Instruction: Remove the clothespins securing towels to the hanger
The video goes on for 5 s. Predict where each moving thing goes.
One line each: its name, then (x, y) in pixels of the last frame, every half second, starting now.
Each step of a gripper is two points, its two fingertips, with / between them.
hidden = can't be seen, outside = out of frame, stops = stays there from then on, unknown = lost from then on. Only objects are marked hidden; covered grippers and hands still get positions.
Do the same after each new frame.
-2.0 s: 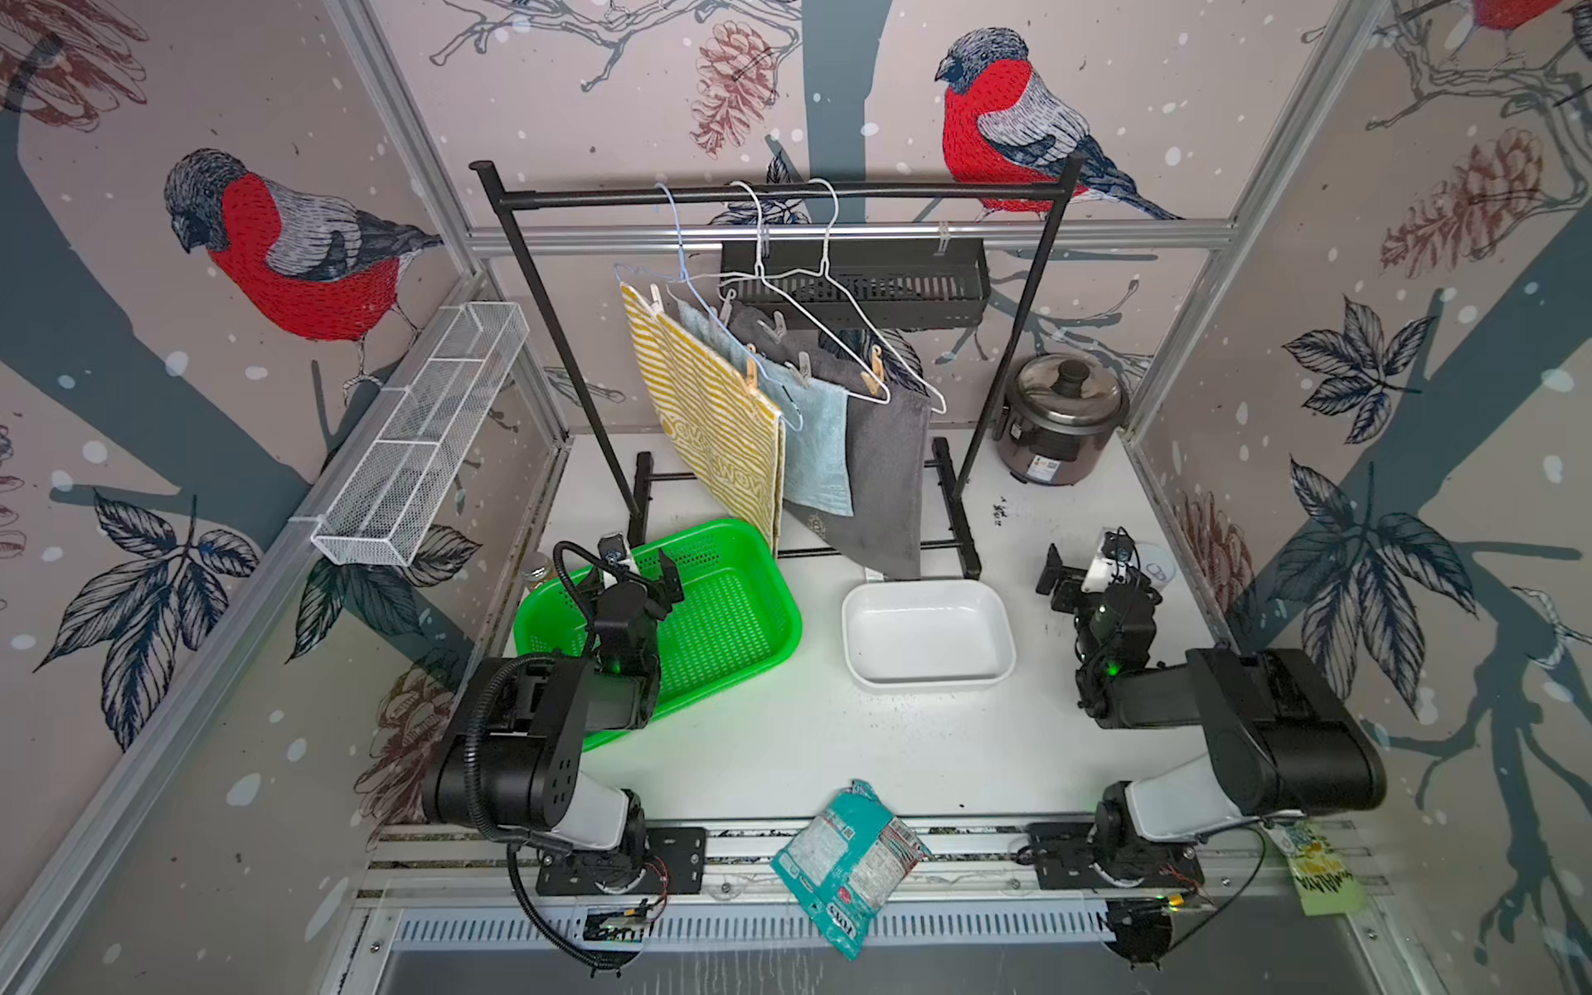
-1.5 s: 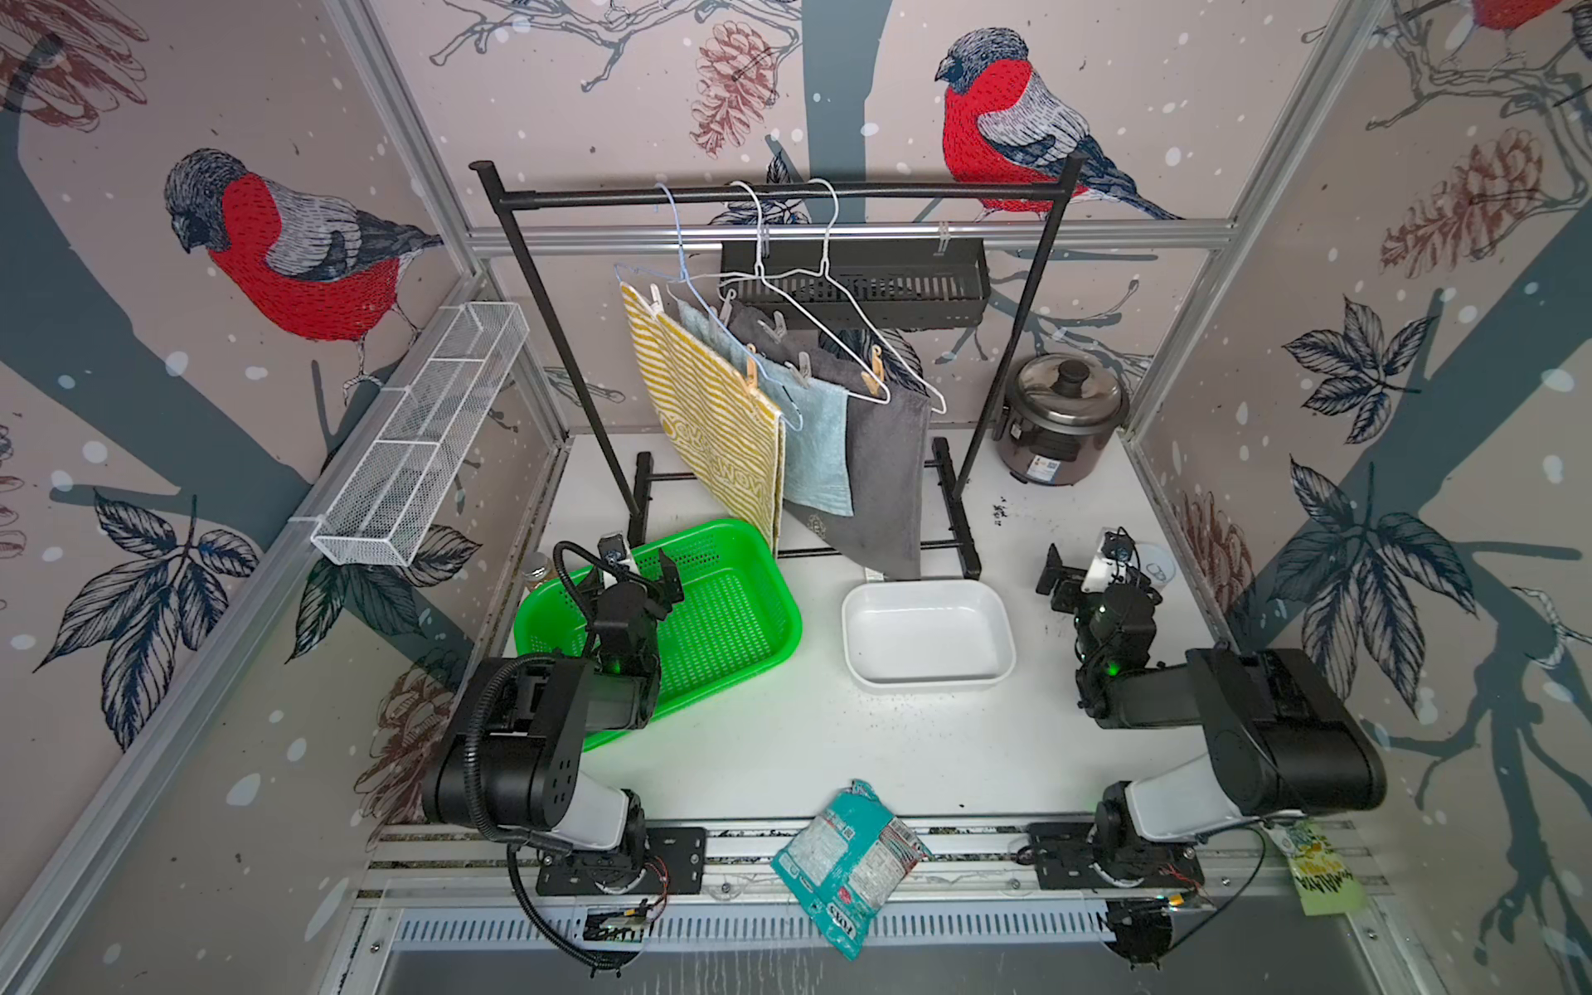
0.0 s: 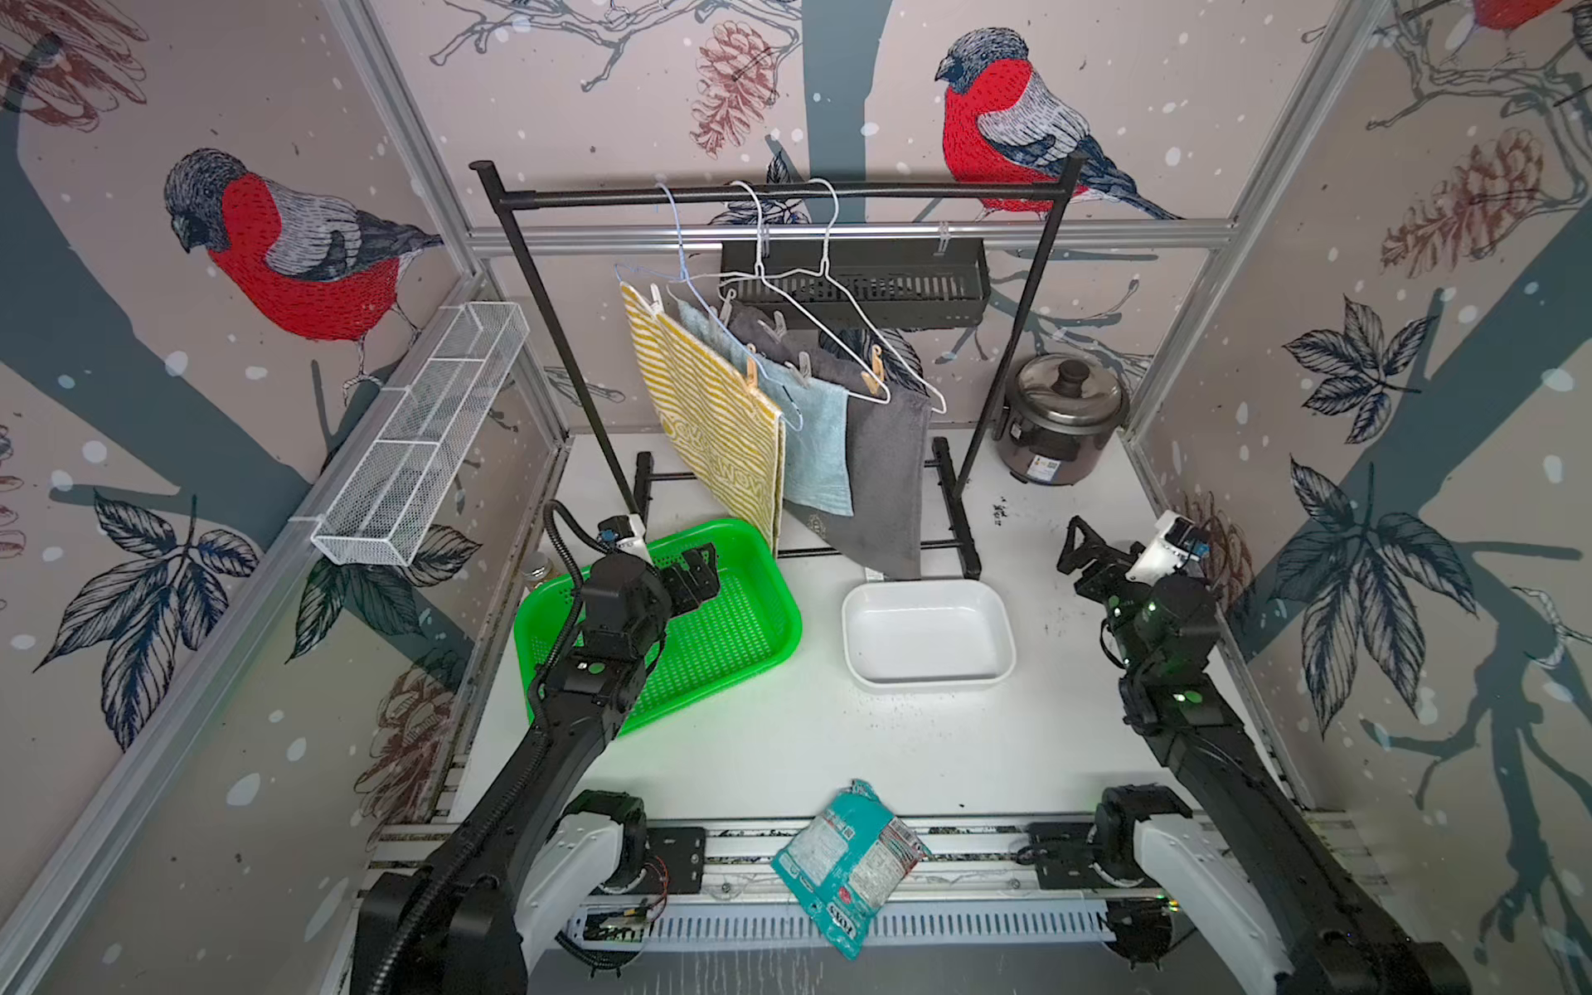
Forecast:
green plastic basket: (659, 629) (669, 630) (679, 631) (689, 632) (707, 636) (725, 641) (741, 644) stops
robot's left gripper: (660, 569)/(712, 547) (750, 580)/(794, 564) (768, 593)/(812, 577) (811, 621)/(858, 613) (850, 662)/(900, 660) (865, 672)/(915, 673) (830, 603)/(882, 604) (716, 500)/(766, 477) (676, 368)/(711, 336) (686, 308)/(708, 271) (701, 289)/(714, 259)
robot's right gripper: (1075, 521)/(1132, 545) (1034, 515)/(1092, 532) (1038, 513)/(1100, 530) (1037, 516)/(1099, 533) (1034, 515)/(1096, 532) (1031, 512)/(1093, 527) (1017, 489)/(1079, 496) (1010, 480)/(1073, 480) (996, 489)/(1057, 485) stops

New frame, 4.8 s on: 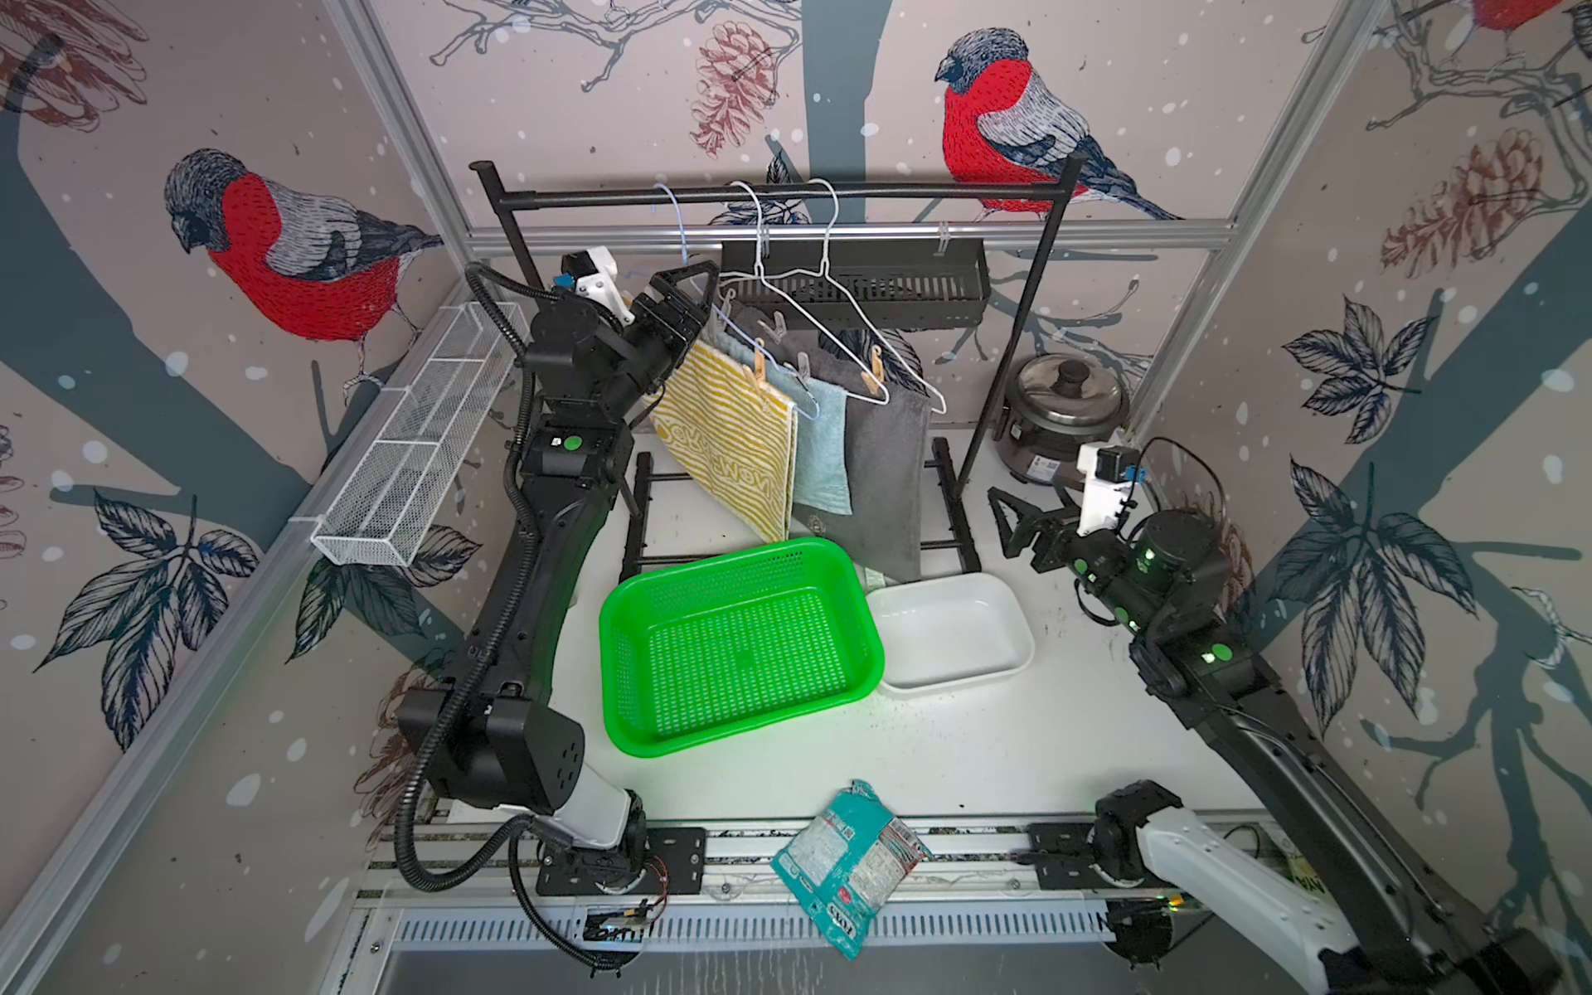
yellow striped towel: (711, 420) (717, 425) (719, 427) (706, 424) (709, 436) (716, 452) (737, 477) (793, 527) (765, 551) (736, 575) (716, 593)
light blue wire hanger: (704, 311) (707, 314) (708, 313) (703, 297) (705, 307) (710, 323) (729, 349) (784, 407) (751, 428) (718, 449) (696, 466)
orange clothespin: (759, 366) (757, 368) (755, 369) (750, 358) (757, 373) (768, 394) (794, 422) (861, 470) (836, 481) (811, 491) (794, 501)
white clothespin: hidden hidden hidden hidden hidden hidden (632, 311) (692, 361) hidden hidden hidden
robot's left gripper: (694, 301)/(712, 265) (709, 284)/(715, 267) (710, 276)/(710, 274) (705, 258)/(706, 255) (712, 260)/(713, 258) (722, 273)/(723, 271) (741, 300)/(742, 298) (813, 358)/(815, 357) (791, 387)/(793, 386) (762, 424)/(763, 422) (688, 421)/(689, 419)

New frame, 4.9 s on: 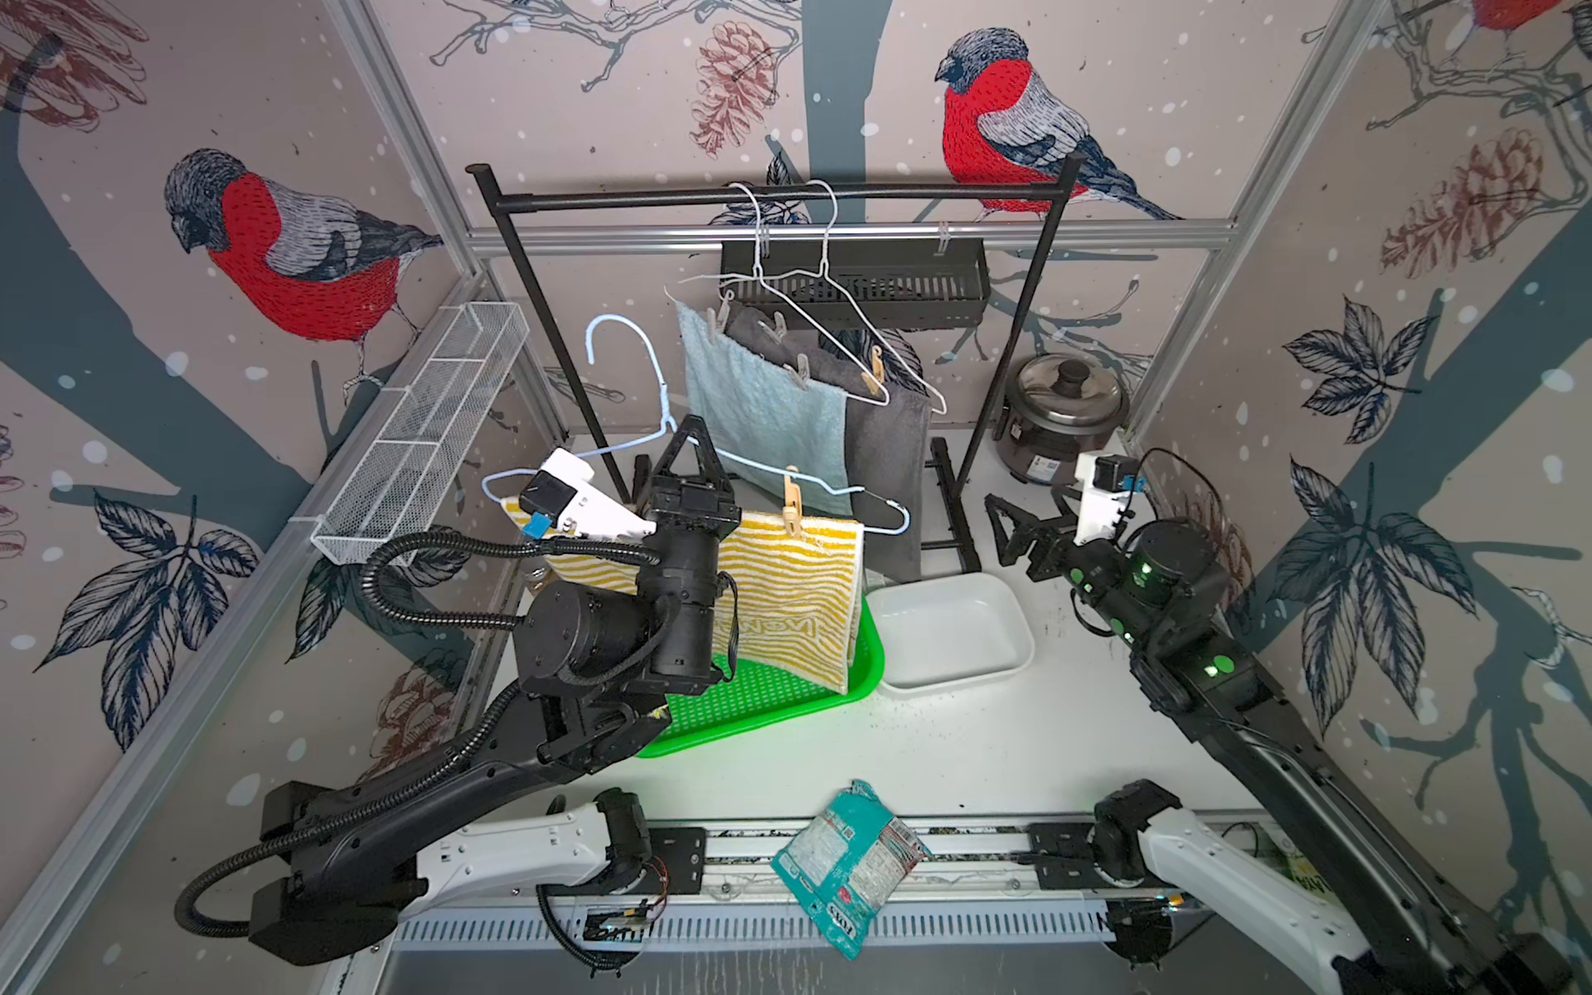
yellow striped towel: (714, 595) (723, 588) (738, 582) (751, 580) (755, 580) (771, 579) (792, 577) (803, 579) (810, 582) (807, 585) (802, 593)
light blue wire hanger: (692, 465) (713, 468) (736, 471) (751, 474) (757, 475) (777, 471) (803, 466) (816, 478) (818, 482) (811, 484) (801, 489)
orange clothespin: (791, 500) (803, 505) (817, 512) (826, 522) (831, 523) (850, 517) (876, 512) (888, 523) stops
robot's left gripper: (694, 421)/(695, 418) (703, 431)/(704, 428) (746, 426)/(748, 424) (762, 436)/(764, 434) (768, 439)/(771, 437) (758, 439)/(787, 417) (705, 429)/(770, 430) (639, 425)/(704, 445) (698, 428)/(752, 478) (739, 432)/(777, 485) (760, 452)/(770, 467)
robot's right gripper: (989, 498)/(1051, 488) (968, 495)/(1019, 459) (894, 518)/(918, 454) (817, 514)/(830, 466) (803, 502)/(807, 490) (828, 486)/(829, 482) (850, 481)/(851, 478) (862, 492)/(863, 489) (868, 494)/(869, 490) (862, 497)/(863, 494) (852, 498)/(853, 495)

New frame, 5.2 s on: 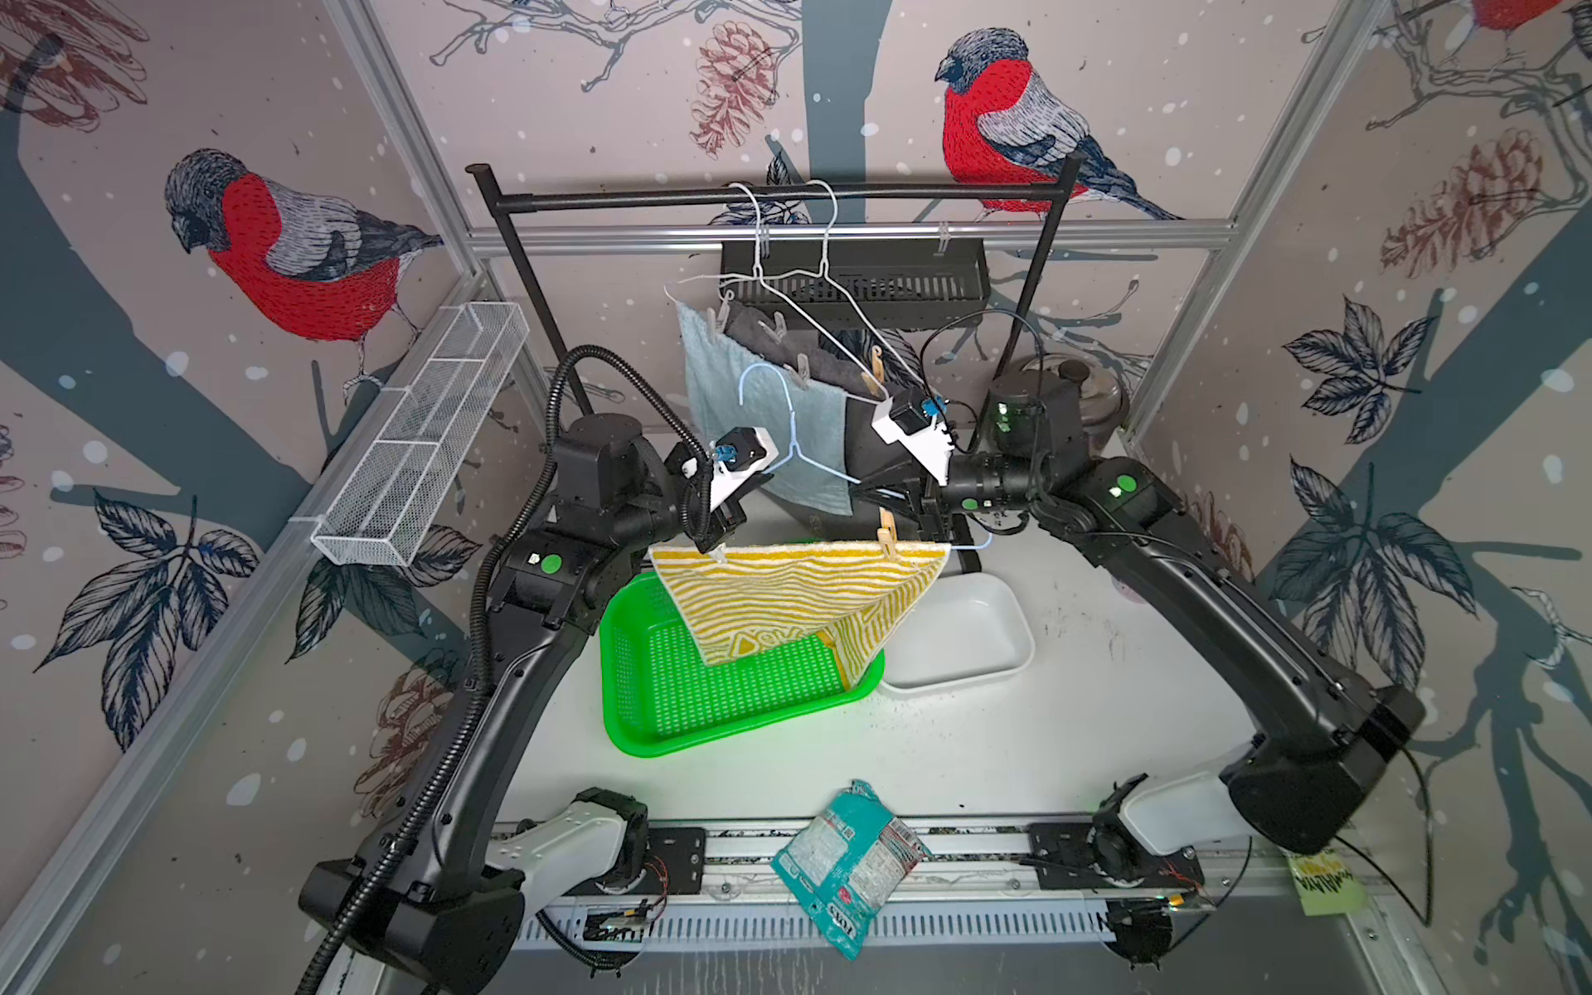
orange clothespin: (886, 527) (881, 522) (863, 500) stops
robot's left gripper: (766, 469)/(767, 472) (754, 476)/(756, 480) (738, 472)/(740, 476) stops
robot's right gripper: (851, 493)/(851, 490) (847, 498)/(855, 473) (900, 521)/(923, 475) (874, 572)/(901, 513) (854, 560)/(885, 500) (842, 564)/(864, 511) (844, 564)/(862, 510) (874, 575)/(895, 515) (863, 562)/(884, 510) (848, 546)/(869, 495) (837, 546)/(852, 498)

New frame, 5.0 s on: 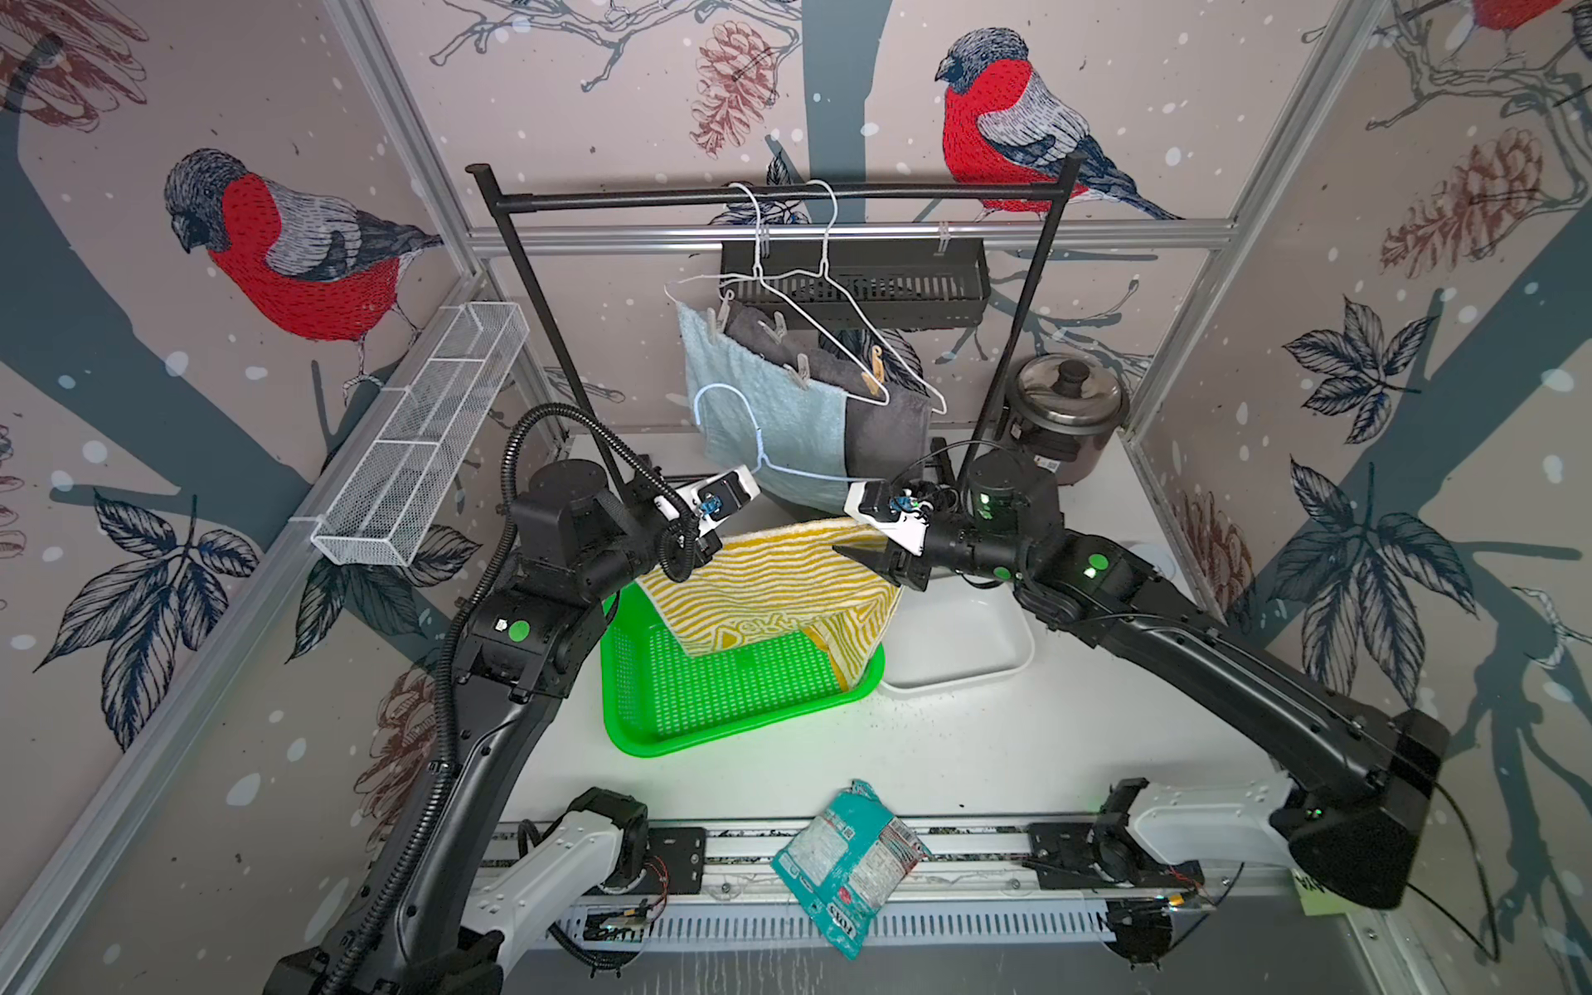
orange clothespin: (858, 505) (858, 507) (858, 509) (858, 510) (858, 510) (852, 506) (843, 502) (862, 496) (904, 486) (1023, 465) (999, 565)
robot's right gripper: (837, 546)/(852, 498) (842, 537)/(852, 503) (846, 529)/(853, 505) (847, 522)/(851, 510) (847, 520)/(851, 508) (840, 513)/(844, 501) (832, 513)/(836, 502) (838, 499)/(844, 488) (890, 491)/(897, 480) (1012, 467)/(1022, 462) (991, 541)/(999, 538)

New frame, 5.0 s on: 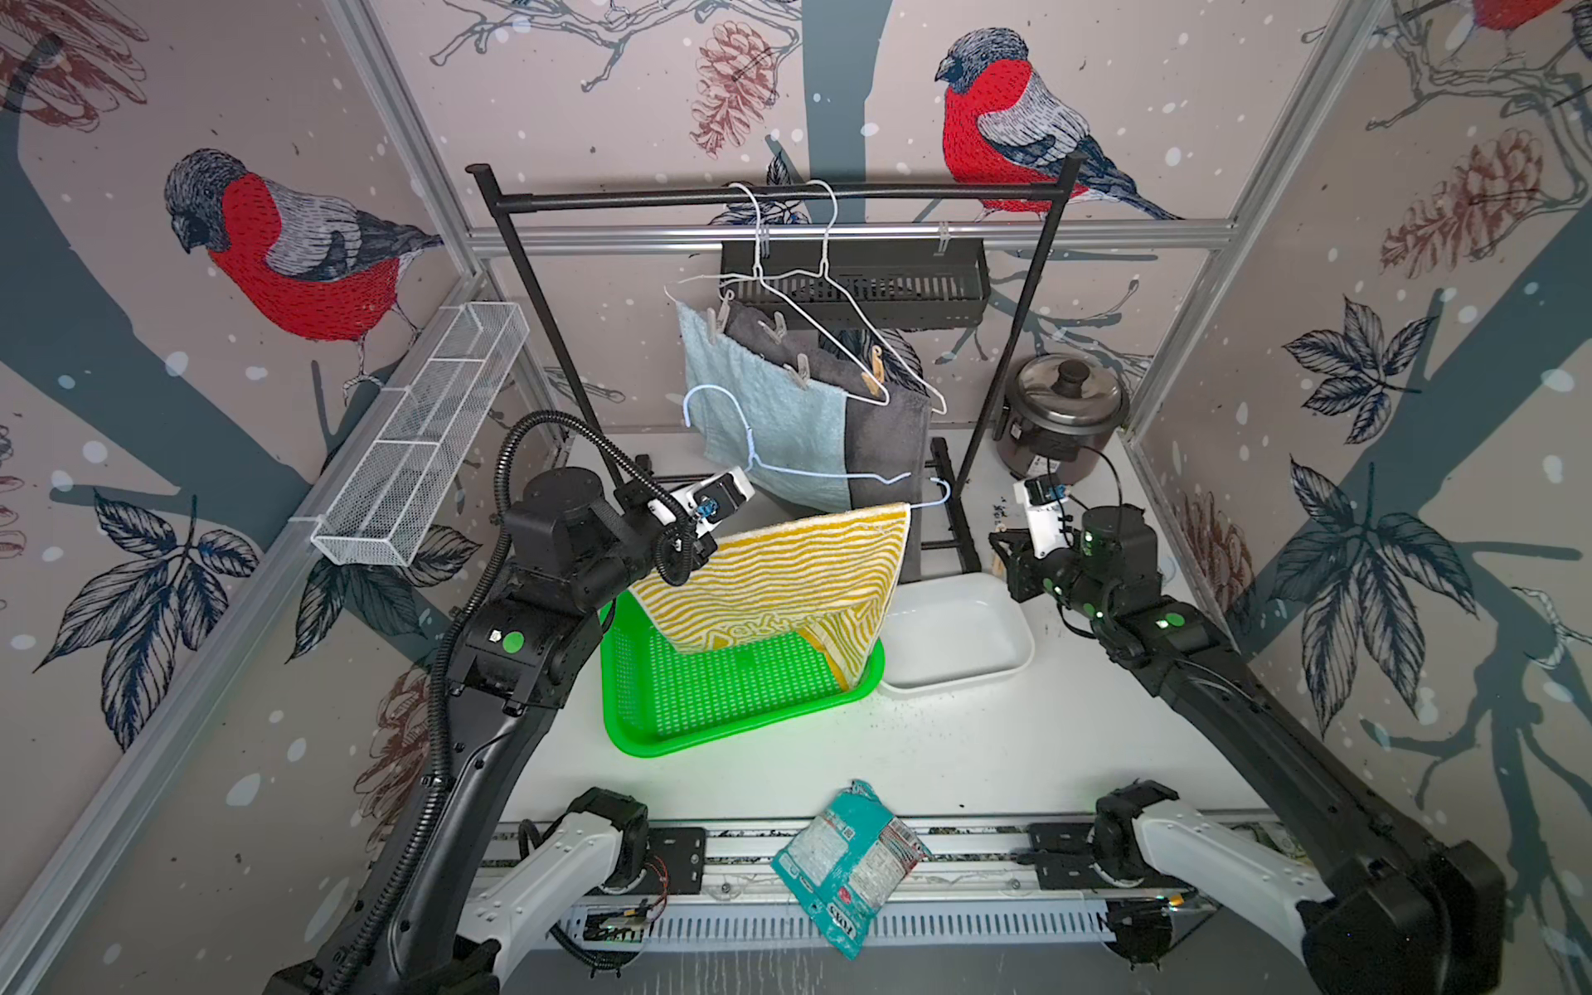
yellow striped towel: (781, 585) (781, 585) (781, 585) (781, 585) (781, 585) (784, 588) (785, 593) (780, 604) (773, 620) (770, 629) (769, 632)
light blue wire hanger: (761, 495) (761, 495) (761, 495) (761, 495) (761, 497) (764, 501) (768, 508) (765, 523) (756, 544) (755, 553) (762, 556)
orange clothespin: (1000, 562) (982, 598) (966, 626) stops
robot's left gripper: (725, 478)/(727, 482) (725, 478)/(728, 482) (724, 479)/(727, 483) (724, 479)/(726, 483) (724, 480)/(727, 484) (728, 485)/(730, 489) (731, 488)/(734, 493) (732, 504)/(734, 508) (720, 529)/(722, 533) (720, 539)/(723, 543) (715, 539)/(728, 559)
robot's right gripper: (992, 538)/(1000, 535) (973, 581)/(980, 580) (959, 607)/(970, 605) (953, 597)/(977, 594) (970, 553)/(1005, 546) (998, 493)/(1055, 468) (903, 515)/(945, 440) (821, 520)/(845, 445) (769, 560)/(777, 506) (746, 556)/(750, 527) (754, 540)/(755, 536)

